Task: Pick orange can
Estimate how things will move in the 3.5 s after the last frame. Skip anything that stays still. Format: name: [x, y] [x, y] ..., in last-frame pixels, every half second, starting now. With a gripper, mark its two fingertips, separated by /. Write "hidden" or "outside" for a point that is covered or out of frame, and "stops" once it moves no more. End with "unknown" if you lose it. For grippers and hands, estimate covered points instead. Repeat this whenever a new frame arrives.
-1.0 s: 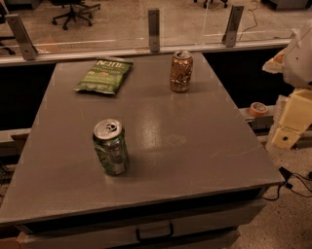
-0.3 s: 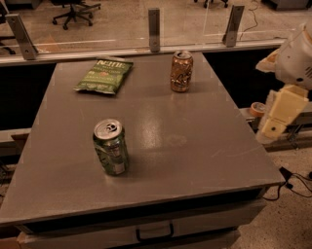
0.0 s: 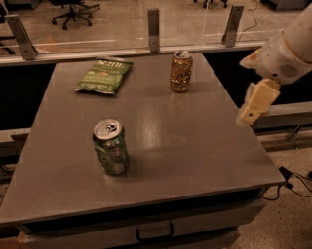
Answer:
orange soda can: [181, 71] [181, 71] [181, 71] [181, 71] [181, 71] [181, 71] [172, 70] [158, 68]
robot gripper: [241, 124]/[240, 63] [218, 113]/[224, 62] [211, 109]/[219, 60] [189, 94]/[202, 50] [173, 85]/[193, 47] [169, 80]/[186, 51] [159, 75]/[173, 52] [146, 70]/[156, 51]

